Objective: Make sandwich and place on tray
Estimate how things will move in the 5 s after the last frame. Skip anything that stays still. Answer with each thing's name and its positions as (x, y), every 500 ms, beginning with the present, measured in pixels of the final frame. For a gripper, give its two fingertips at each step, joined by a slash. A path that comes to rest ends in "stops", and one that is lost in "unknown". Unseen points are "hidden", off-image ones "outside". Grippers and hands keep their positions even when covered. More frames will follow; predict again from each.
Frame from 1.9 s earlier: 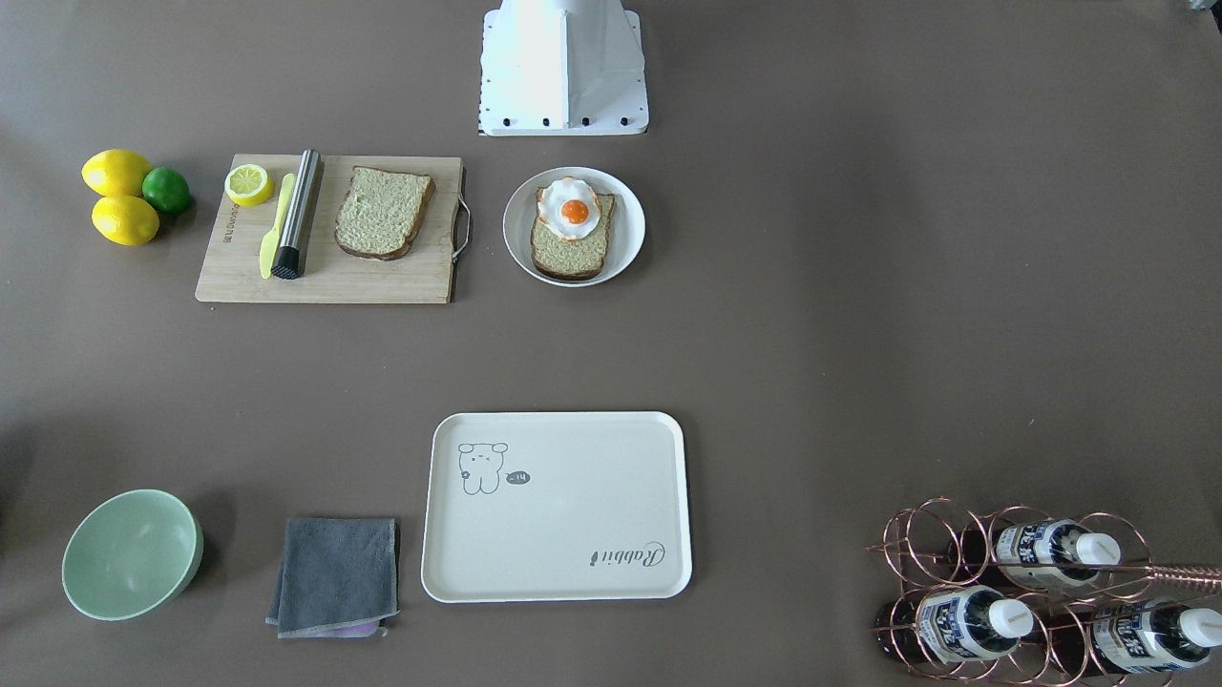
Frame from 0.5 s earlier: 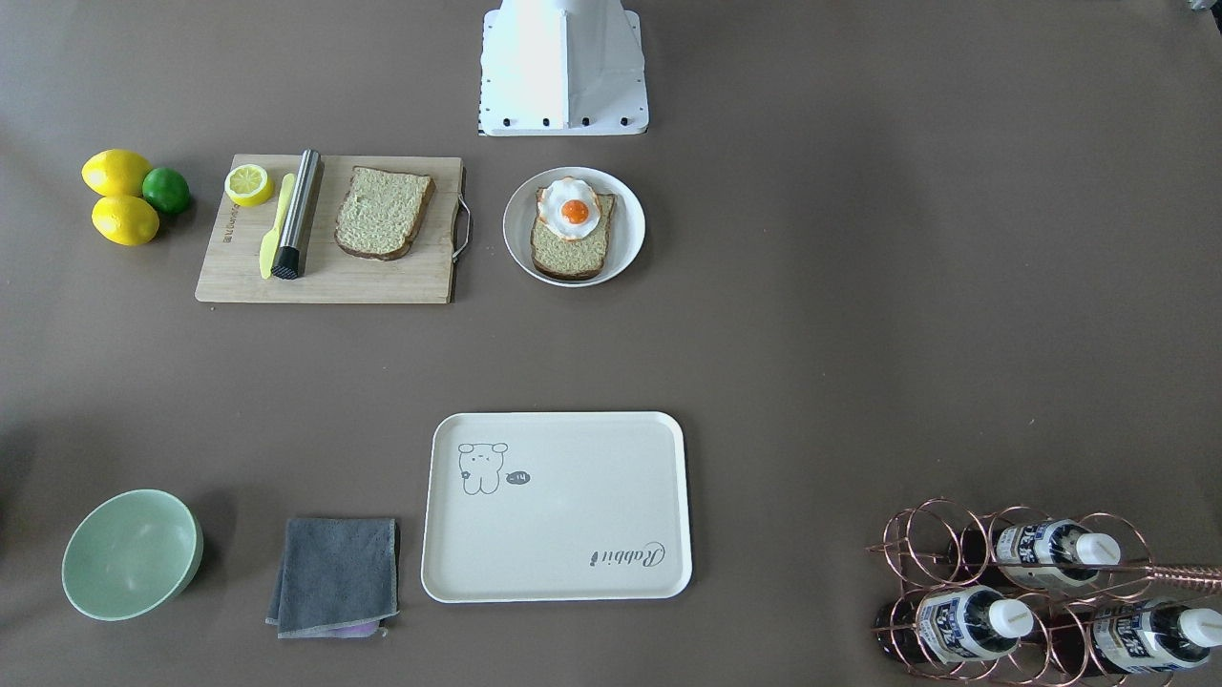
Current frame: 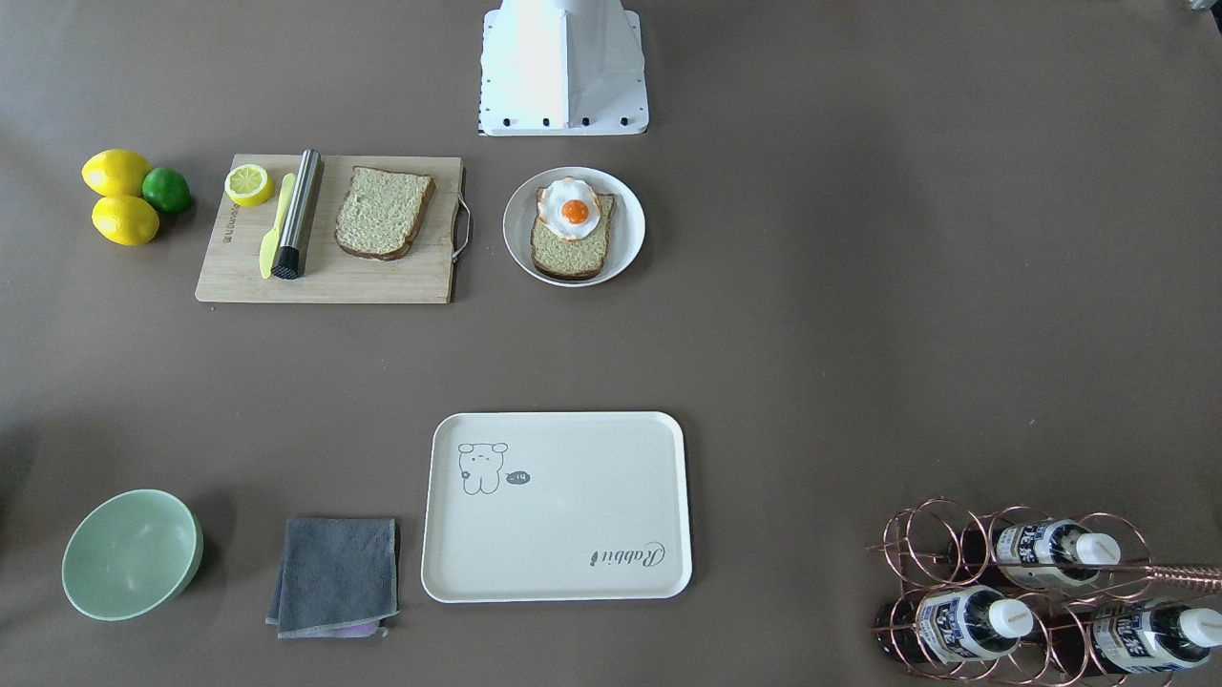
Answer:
robot's left gripper: outside outside outside outside outside outside outside outside outside outside/(1186, 260) (1186, 307)/(1105, 273)

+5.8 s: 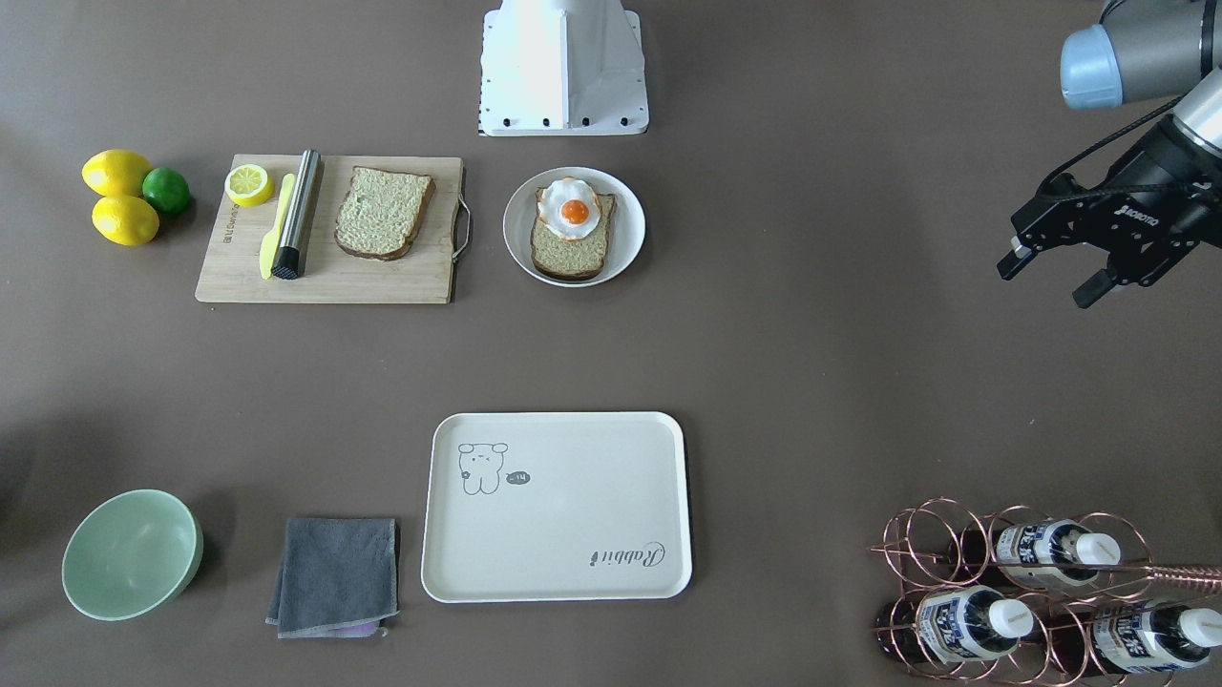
plain bread slice: (384, 212) (384, 212) (384, 212) (384, 212) (384, 212) (384, 212) (384, 212) (384, 213) (390, 214) (399, 215) (428, 205)
robot's left gripper: (1076, 301)/(1005, 274) (1033, 299)/(967, 279) (984, 291)/(920, 277) (924, 267)/(862, 254) stops
robot's right gripper: outside (169, 279)/(103, 310) (271, 246)/(215, 265) (310, 196)/(255, 210) (356, 185)/(301, 198) (375, 184)/(322, 198) (368, 196)/(332, 204) (369, 196)/(332, 204) (364, 202)/(332, 209) (359, 209)/(355, 209) (379, 194)/(375, 195)

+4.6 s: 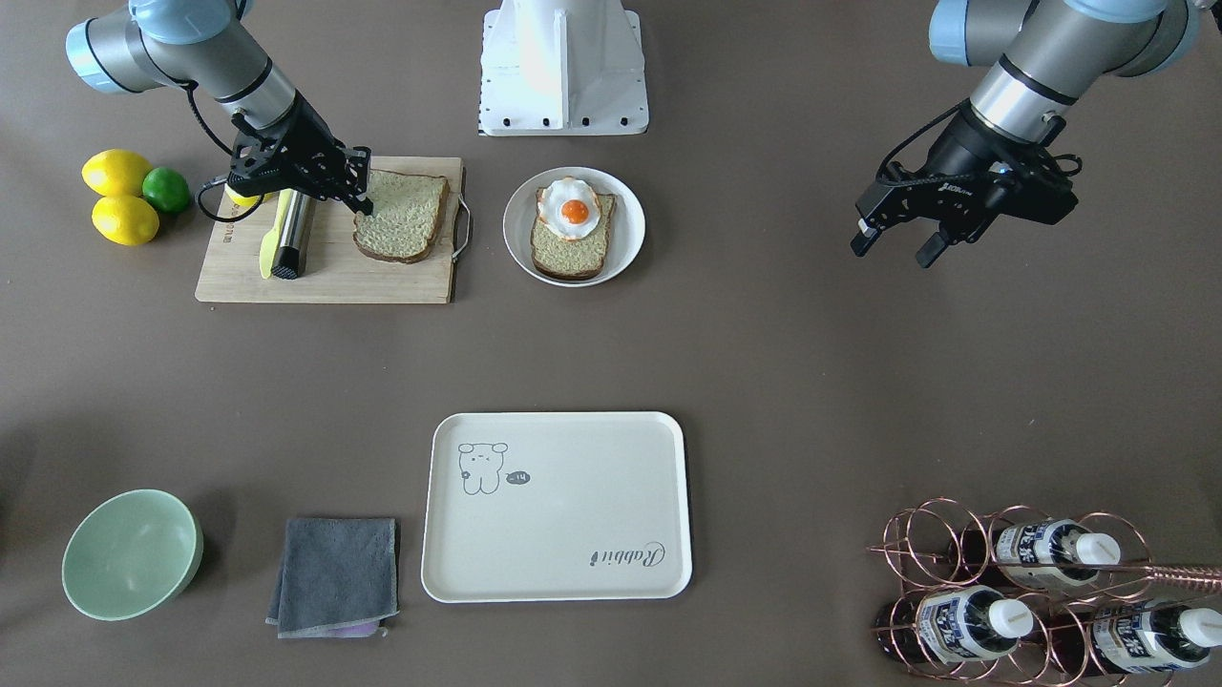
plain bread slice: (401, 216) (436, 202) (479, 198) (525, 200) (572, 202) (575, 210) stops
robot's left gripper: (918, 264)/(858, 252) (917, 266)/(857, 255) (917, 268)/(857, 257) (916, 270)/(856, 259) (916, 276)/(856, 264) (915, 281)/(855, 269) (912, 282)/(852, 270) (871, 275)/(813, 262) (774, 253)/(717, 241) (701, 219)/(647, 205) (669, 218)/(629, 209)
robot's right gripper: (365, 208)/(360, 209) (388, 190)/(384, 191) (473, 186)/(470, 187) (517, 184)/(514, 185) (538, 193)/(536, 194) (538, 204)/(535, 205) (551, 200)/(518, 209) (547, 194)/(497, 211) (476, 250)/(421, 256) (398, 289)/(339, 293) (384, 295)/(324, 298)

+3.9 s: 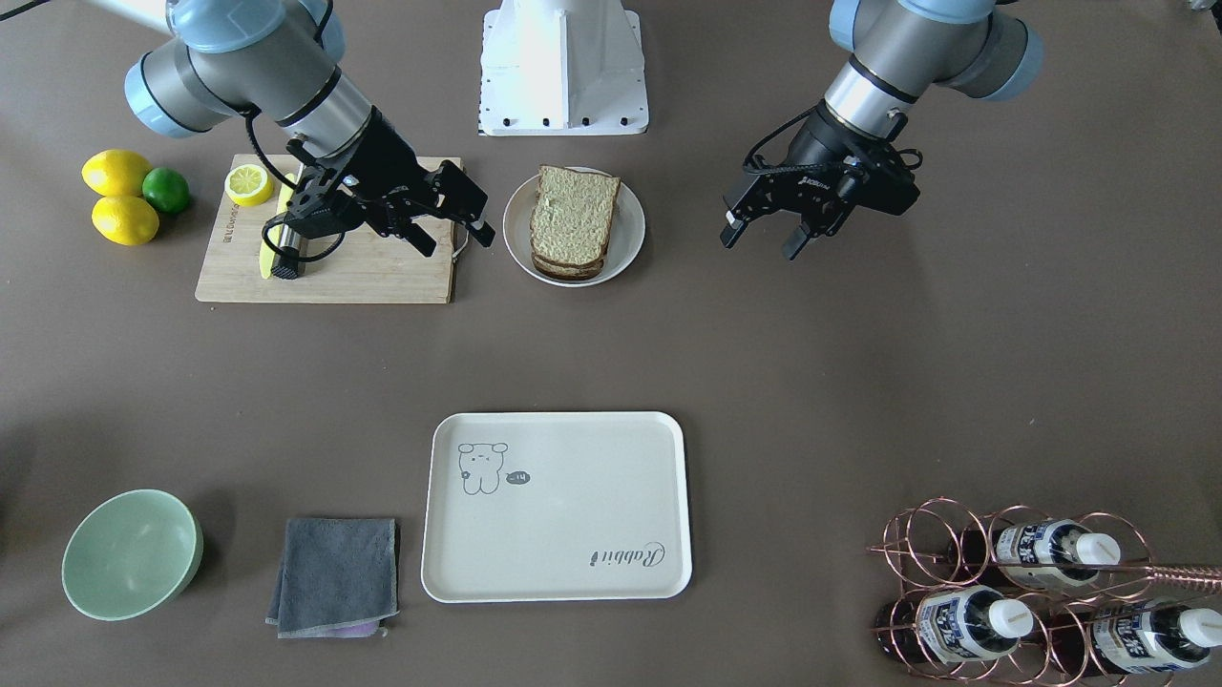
plain bread slice: (575, 216) (575, 216) (575, 216) (575, 216) (575, 216) (575, 216) (572, 214) (565, 210) (557, 205) (551, 252) (546, 307)
round white plate: (573, 227) (573, 227) (573, 227) (573, 227) (573, 227) (573, 227) (571, 225) (564, 219) (557, 213) (553, 259) (549, 313)
brown-crusted bread slice: (571, 233) (571, 233) (571, 233) (571, 233) (571, 233) (571, 233) (569, 231) (562, 226) (555, 220) (551, 267) (547, 321)
robot's left gripper: (787, 258)/(730, 246) (708, 223)/(654, 209) (673, 216)/(628, 205) (659, 228)/(634, 223) (651, 230)/(627, 226) (652, 234)/(629, 230) (642, 233)/(635, 232) (635, 229)/(634, 229) (628, 217)/(626, 217) (626, 231)/(624, 230) (624, 280)/(622, 280)
robot's right gripper: (489, 242)/(435, 250) (405, 286)/(346, 289) (385, 295)/(324, 298) (384, 295)/(324, 298) (384, 295)/(324, 298) (384, 296)/(324, 299) (385, 295)/(325, 298) (387, 294)/(327, 298) (388, 293)/(327, 297) (383, 291)/(323, 295) (371, 291)/(312, 295)

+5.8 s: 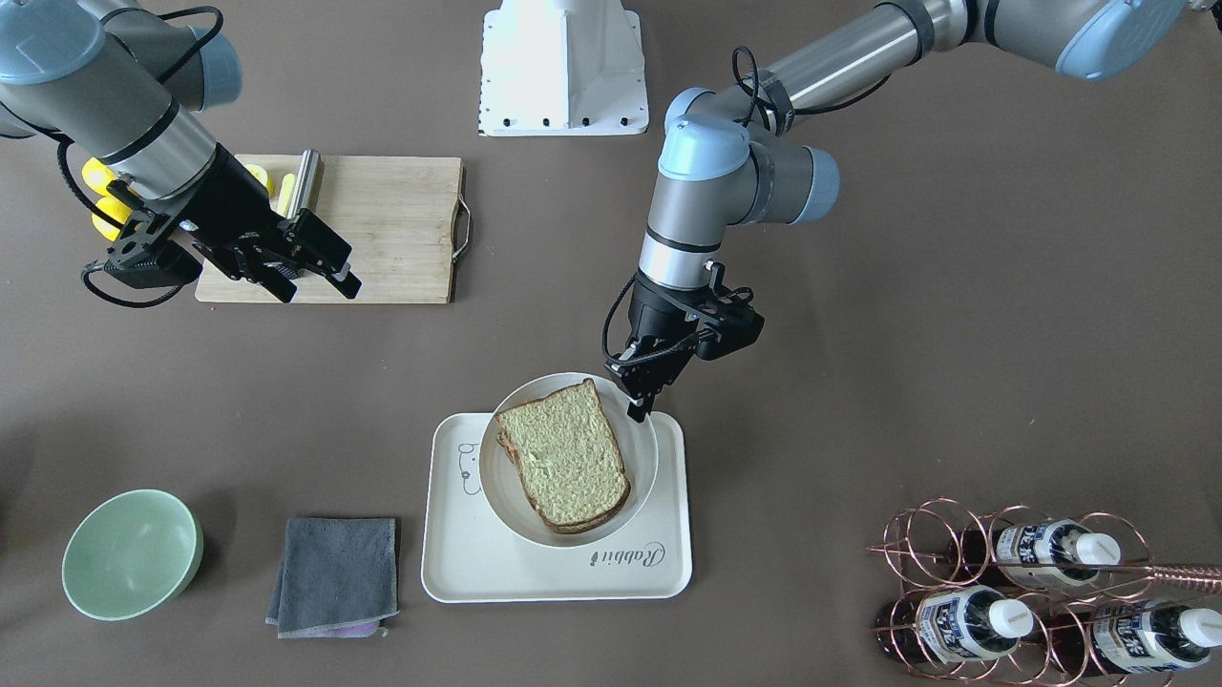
plain bread slice: (565, 454) (561, 471) (557, 488) (554, 500) stops
round white plate: (569, 460) (565, 475) (560, 491) (557, 502) stops
brown-crusted bread slice: (567, 464) (563, 479) (559, 495) (556, 506) stops
robot's left gripper: (640, 416)/(638, 417) (628, 447)/(627, 448) (625, 456)/(624, 457) (654, 450)/(610, 468) (681, 424)/(620, 438) (737, 384)/(670, 386) (777, 361)/(710, 358) (882, 338)/(816, 323) (988, 328)/(921, 305) (1158, 311)/(1085, 282) outside/(1185, 252)
robot's right gripper: (355, 293)/(296, 295) (351, 295)/(292, 297) (345, 301)/(285, 302) (340, 302)/(281, 304) (333, 303)/(273, 306) (306, 323)/(245, 326) (295, 317)/(231, 321) (185, 304)/(110, 317) (64, 295)/outside outside outside

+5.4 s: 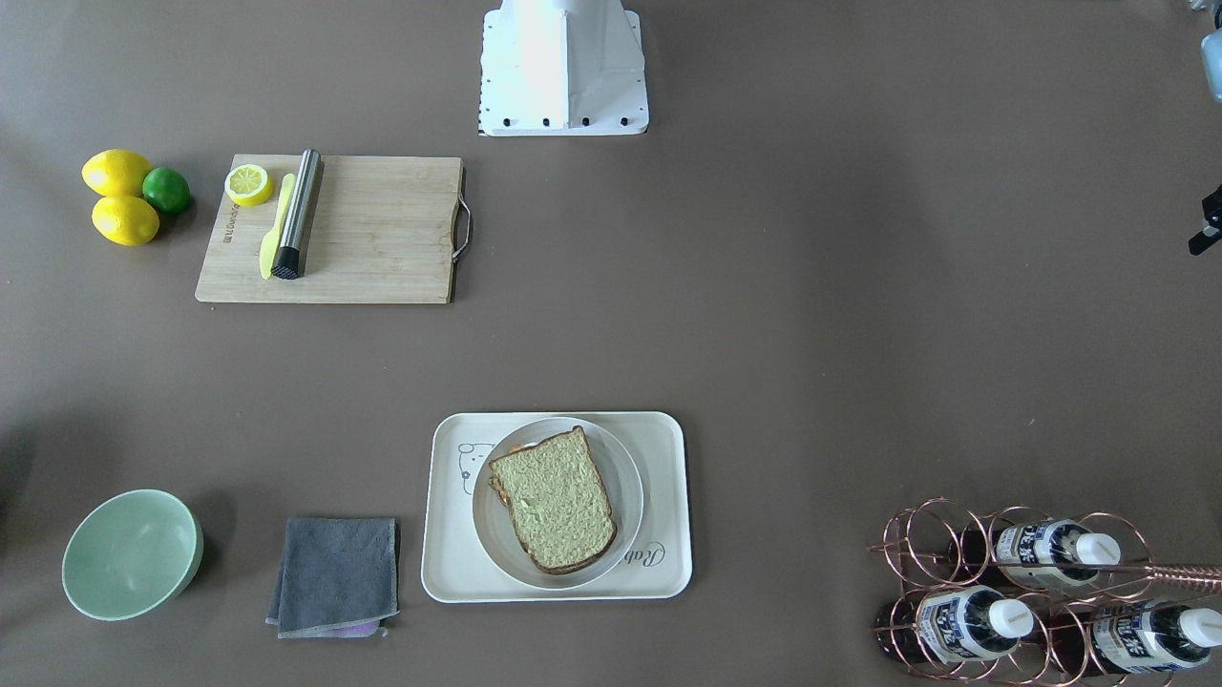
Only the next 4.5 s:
robot's left gripper: outside/(1220, 232) outside outside stops

